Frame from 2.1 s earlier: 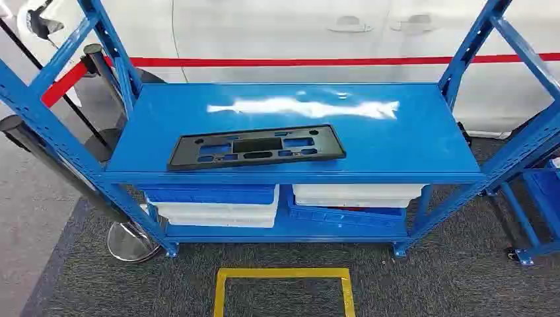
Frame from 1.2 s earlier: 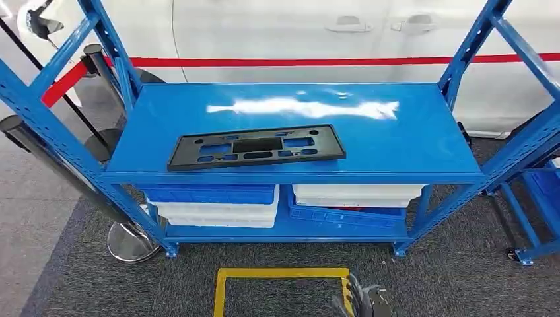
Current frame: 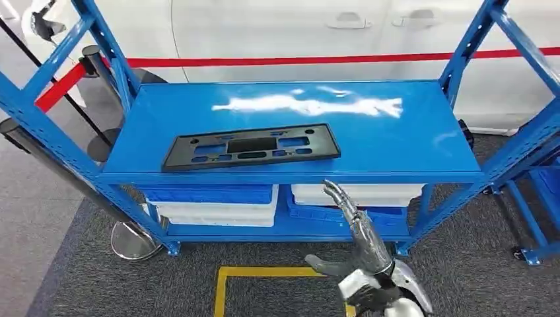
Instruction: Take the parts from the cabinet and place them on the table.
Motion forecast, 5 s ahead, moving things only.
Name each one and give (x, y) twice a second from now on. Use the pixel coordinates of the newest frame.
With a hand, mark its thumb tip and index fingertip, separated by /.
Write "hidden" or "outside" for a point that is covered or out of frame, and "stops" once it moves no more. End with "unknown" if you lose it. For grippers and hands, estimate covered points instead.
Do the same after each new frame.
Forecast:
black license plate holder: (252, 147) (250, 149) (258, 151) (252, 159) (253, 175) (254, 187) (257, 195) (261, 199) (265, 189) (273, 190) (266, 187)
right robot hand: (308, 258)/(326, 183) (296, 254)/(286, 211) (275, 256)/(263, 213) (266, 253)/(252, 208) (260, 247)/(242, 202) (259, 241)/(237, 196) (265, 235)/(240, 190) (271, 227)/(246, 186) (277, 209)/(265, 185) (283, 203)/(274, 183) (283, 204)/(273, 183)

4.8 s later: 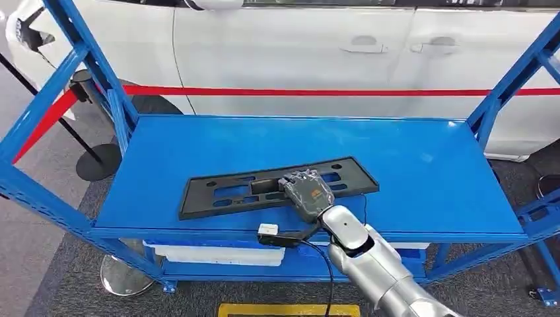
black license plate holder: (278, 187) (248, 187) (273, 123) (361, 140) (362, 169) (366, 195) (371, 209) stops
right robot hand: (288, 201)/(279, 181) (275, 208)/(264, 187) (313, 183)/(331, 163) (352, 203)/(364, 190) (357, 226)/(368, 213) (360, 248)/(372, 236) (361, 263)/(375, 253) stops

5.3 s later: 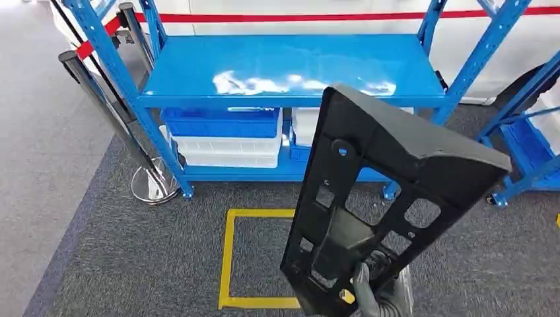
black license plate holder: (372, 208) (374, 207) (375, 211) (376, 212) (377, 215) (378, 217) (381, 221) (385, 225) stops
right robot hand: (361, 265)/(376, 256) (364, 264)/(379, 256) (365, 268)/(381, 260) (366, 269)/(383, 260) (367, 272)/(384, 263) (370, 275)/(386, 266) (375, 281)/(390, 272) (380, 285)/(395, 277) stops

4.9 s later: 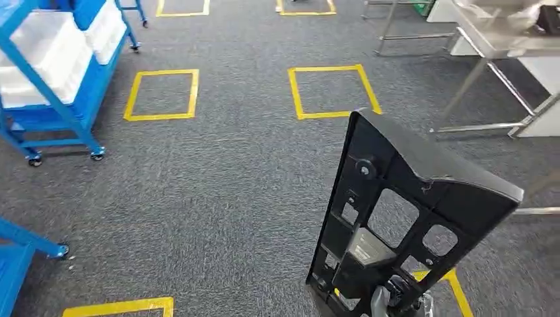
black license plate holder: (388, 228) (388, 225) (385, 223) (385, 222) (385, 223) (387, 225) (381, 224) (373, 224) (360, 227) (358, 225) (359, 221)
right robot hand: (381, 287)/(396, 278) (381, 284)/(396, 276) (381, 284)/(396, 275) (380, 283)/(395, 274) (381, 284)/(396, 275) (382, 286)/(398, 278) (378, 286)/(393, 277) (371, 285)/(387, 275) (364, 283)/(380, 270) (364, 280)/(379, 265) (365, 276)/(380, 262)

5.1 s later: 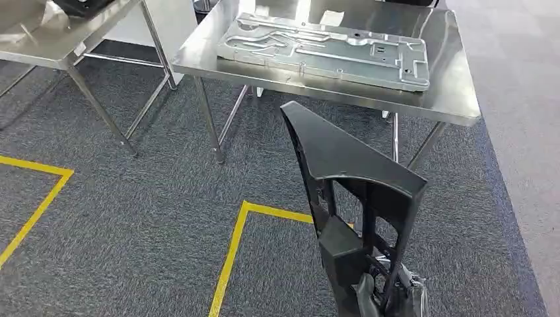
black license plate holder: (359, 221) (350, 219) (351, 212) (356, 214) (360, 206) (347, 191) (331, 180) (326, 175) (327, 183) (327, 191) (333, 201)
right robot hand: (366, 275)/(380, 261) (367, 259)/(382, 247) (374, 258)/(378, 233) (379, 249)/(370, 218) (372, 223)/(363, 198) (351, 204)/(341, 182) (332, 193)/(318, 173) (326, 188)/(312, 170) (327, 197)/(313, 177) (323, 206)/(310, 176) (310, 220)/(302, 171)

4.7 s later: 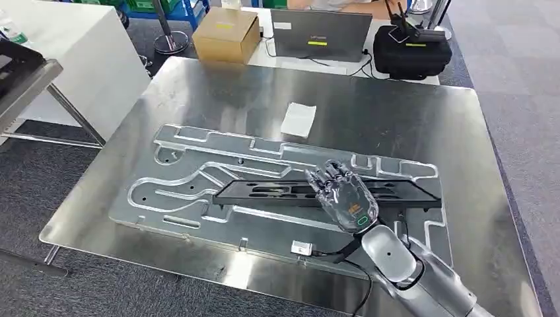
black license plate holder: (326, 194) (338, 206) (325, 207) (339, 197) (336, 183) (338, 161) (336, 134) (329, 114) (322, 97) (327, 82) (341, 69)
right robot hand: (318, 208)/(306, 173) (304, 228)/(298, 170) (296, 226)/(300, 168) (297, 224)/(305, 163) (292, 235)/(301, 168) (293, 264)/(317, 179) (350, 281)/(372, 207) outside outside outside outside

